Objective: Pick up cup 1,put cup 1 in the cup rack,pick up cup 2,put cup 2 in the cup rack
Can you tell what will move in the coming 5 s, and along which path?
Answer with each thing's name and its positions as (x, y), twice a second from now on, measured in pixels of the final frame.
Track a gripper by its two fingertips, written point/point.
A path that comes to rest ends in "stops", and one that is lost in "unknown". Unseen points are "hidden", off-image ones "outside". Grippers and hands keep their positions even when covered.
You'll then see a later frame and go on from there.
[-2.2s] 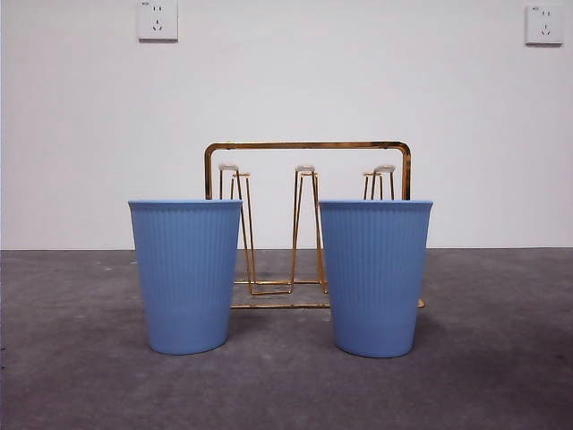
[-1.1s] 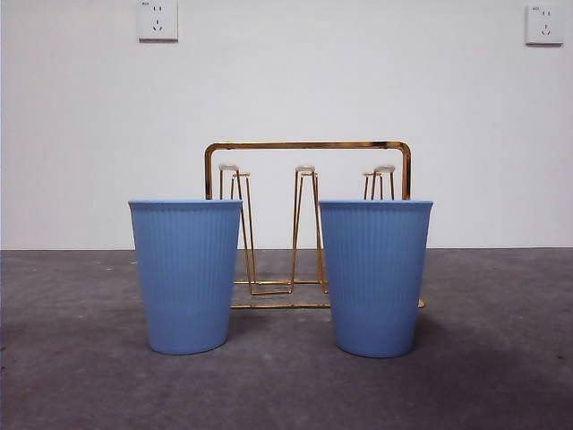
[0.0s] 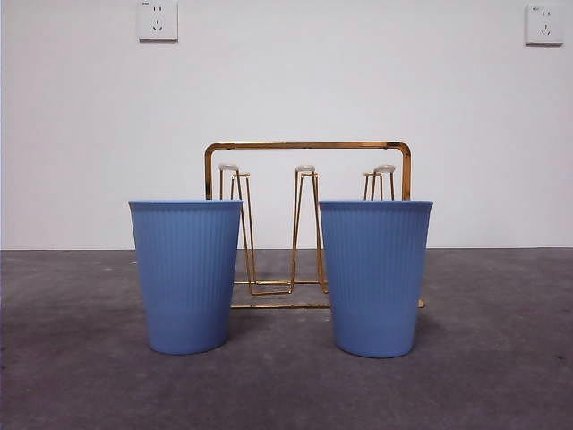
blue ribbed cup: (375, 274) (375, 274) (375, 274) (375, 274) (375, 274) (386, 255) hidden hidden hidden hidden hidden
right gripper: outside outside outside (426, 109)/(511, 149) (394, 232)/(452, 243) (425, 220)/(442, 222) outside outside outside outside outside

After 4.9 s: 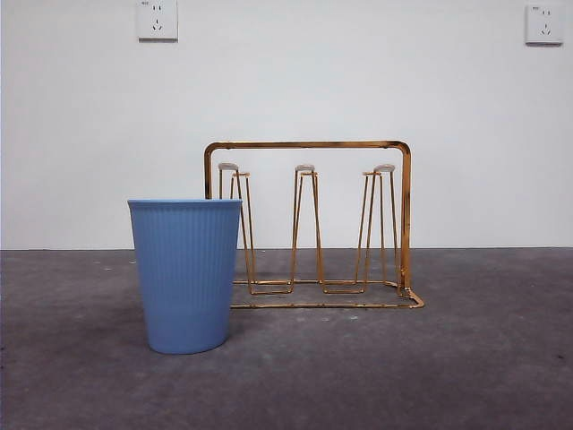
blue ribbed cup: hidden hidden hidden hidden hidden (355, 1) (379, 12) (396, 53) (395, 97) (391, 132) (390, 177)
left gripper: outside outside outside outside outside outside outside outside (367, 82)/(428, 71) (363, 116)/(425, 109) (363, 159)/(423, 157)

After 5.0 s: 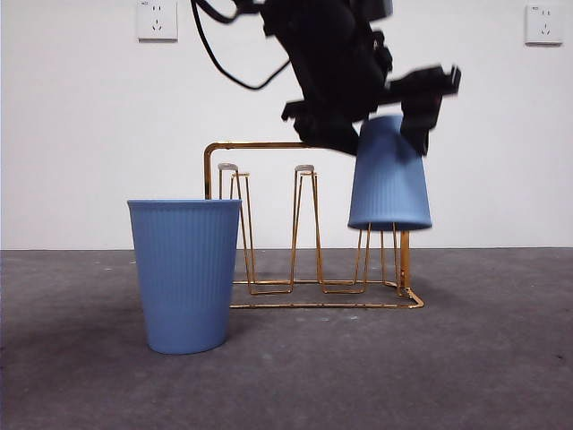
blue ribbed cup: (390, 176) (388, 200) (390, 206) (391, 221) (399, 219) (394, 219) stops
blue ribbed cup: (186, 272) (186, 272) (186, 272) (186, 272) (186, 272) (186, 272) (186, 272) (186, 272) (186, 272) (189, 271) (204, 219)
left gripper: (363, 158)/(424, 156) (361, 180)/(423, 182) (359, 185)/(423, 184) (359, 189)/(428, 185) (363, 198)/(430, 185) (357, 223)/(431, 203) (358, 46)/(425, 0) outside outside outside outside
right gripper: outside outside outside outside outside outside outside outside (241, 154)/(279, 174) (224, 207)/(255, 217) (244, 206)/(253, 209)

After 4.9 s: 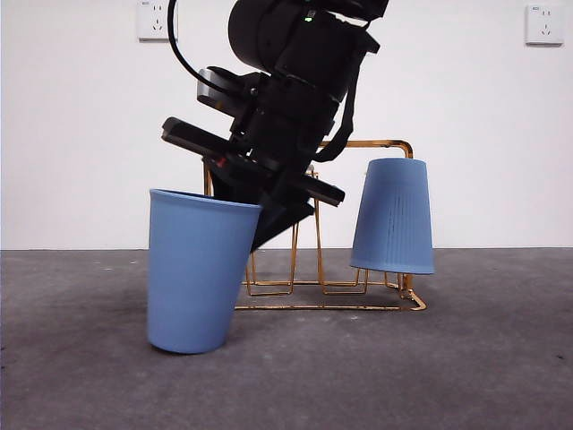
blue ribbed cup: (197, 268) (229, 32) hidden hidden hidden hidden hidden hidden hidden hidden (201, 20)
right gripper: (238, 251)/(248, 254) (264, 38)/(273, 41) outside outside outside outside outside outside outside outside outside

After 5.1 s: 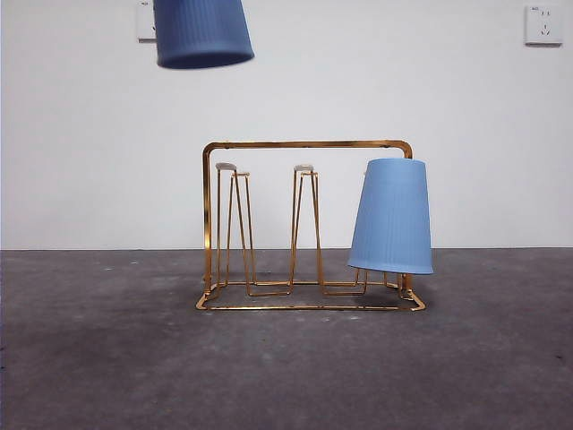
blue ribbed cup: (201, 20) (215, 76) (226, 129) (227, 185) (222, 206) (223, 215) stops
left gripper: outside (189, 77)/(255, 79) (198, 116)/(264, 121) (203, 169)/(267, 178) (199, 189)/(262, 199) (197, 200)/(263, 209) (191, 221)/(265, 222) (167, 203)/(246, 198) outside outside outside

